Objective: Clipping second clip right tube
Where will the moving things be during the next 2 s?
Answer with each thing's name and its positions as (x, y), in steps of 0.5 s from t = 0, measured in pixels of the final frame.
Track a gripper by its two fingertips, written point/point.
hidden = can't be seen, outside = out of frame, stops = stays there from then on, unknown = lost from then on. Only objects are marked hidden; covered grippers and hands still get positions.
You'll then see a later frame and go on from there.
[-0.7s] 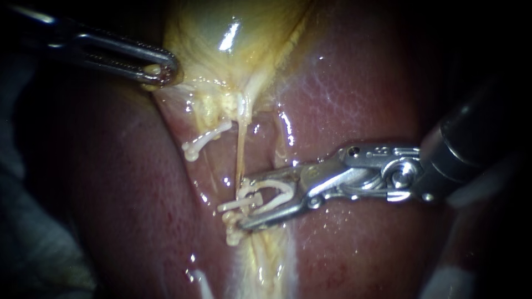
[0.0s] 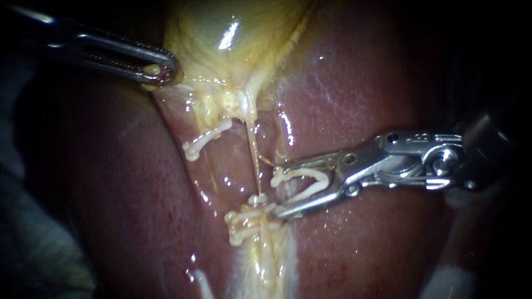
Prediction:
white surgical clip: (300, 188) (292, 184) (266, 181) (252, 189) (250, 200)
closed white surgical clip: (258, 200) (258, 201) (258, 205) (258, 211) (257, 216)
right gripper: (275, 169)/(271, 213) (267, 167)/(264, 208) (244, 168)/(237, 201) (229, 177)/(223, 209) (225, 193)/(221, 216)

